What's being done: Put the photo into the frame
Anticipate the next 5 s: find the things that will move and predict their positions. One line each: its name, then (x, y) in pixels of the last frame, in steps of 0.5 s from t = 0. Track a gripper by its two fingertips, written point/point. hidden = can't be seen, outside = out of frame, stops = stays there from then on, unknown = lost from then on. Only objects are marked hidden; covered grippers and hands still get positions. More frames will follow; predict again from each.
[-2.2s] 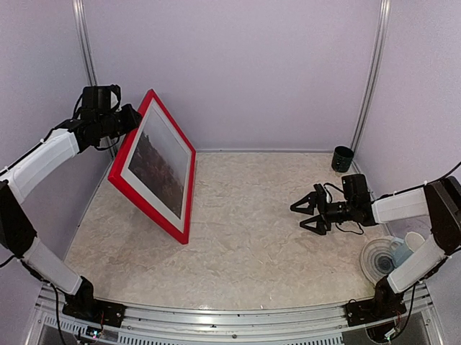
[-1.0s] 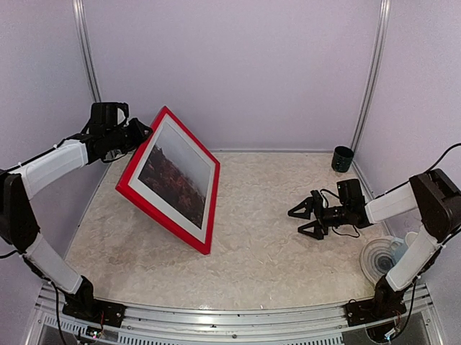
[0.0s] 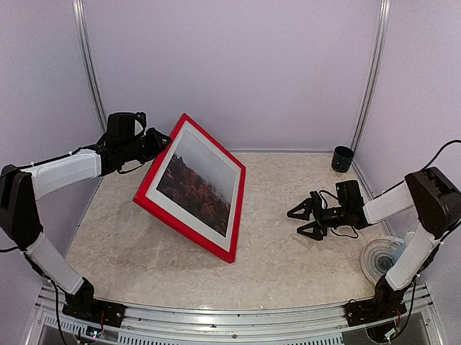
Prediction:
red picture frame with photo: (200, 185) (206, 188) (210, 191) (213, 194) (218, 198) (221, 201) (226, 205) (230, 209) (232, 212) (234, 215) (235, 222)
robot's left gripper: (167, 143)/(170, 140) (172, 149)/(175, 146) (173, 152)/(177, 149) (175, 157)/(178, 154) (177, 163)/(181, 160) (180, 168)/(184, 164) (184, 172)/(187, 169) (192, 178)/(195, 175) (194, 179)/(197, 176) (190, 191)/(195, 187) (189, 207)/(195, 203)
robot's right gripper: (289, 214)/(298, 230) (288, 214)/(298, 230) (287, 214)/(296, 230) (285, 214)/(294, 230) (282, 214)/(291, 229) (279, 213)/(288, 228) stops

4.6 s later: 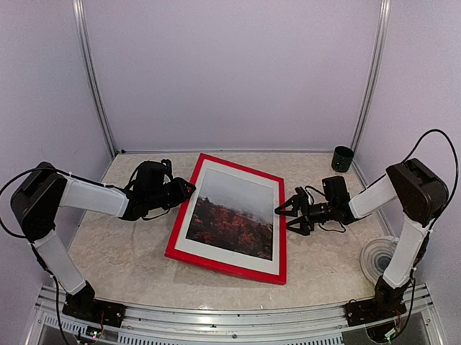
red picture frame with photo: (234, 216) (236, 223) (238, 225) (241, 226) (243, 227) stops
robot's left gripper: (189, 192)/(195, 188) (189, 208)/(196, 204) (191, 214)/(198, 211) (194, 216)/(202, 212) (196, 217)/(206, 212) (197, 217)/(211, 211) (190, 211)/(209, 204) (160, 181)/(185, 175) (130, 164)/(157, 158) (94, 170)/(117, 160) (73, 173)/(96, 164)
robot's right gripper: (275, 212)/(284, 227) (277, 211)/(287, 226) (279, 210)/(289, 224) (282, 209)/(292, 223) (283, 209)/(294, 223) (285, 210)/(297, 223) (287, 211)/(302, 223) (302, 203)/(323, 206) (316, 172)/(339, 170) (335, 155)/(360, 153) (354, 170)/(379, 169)

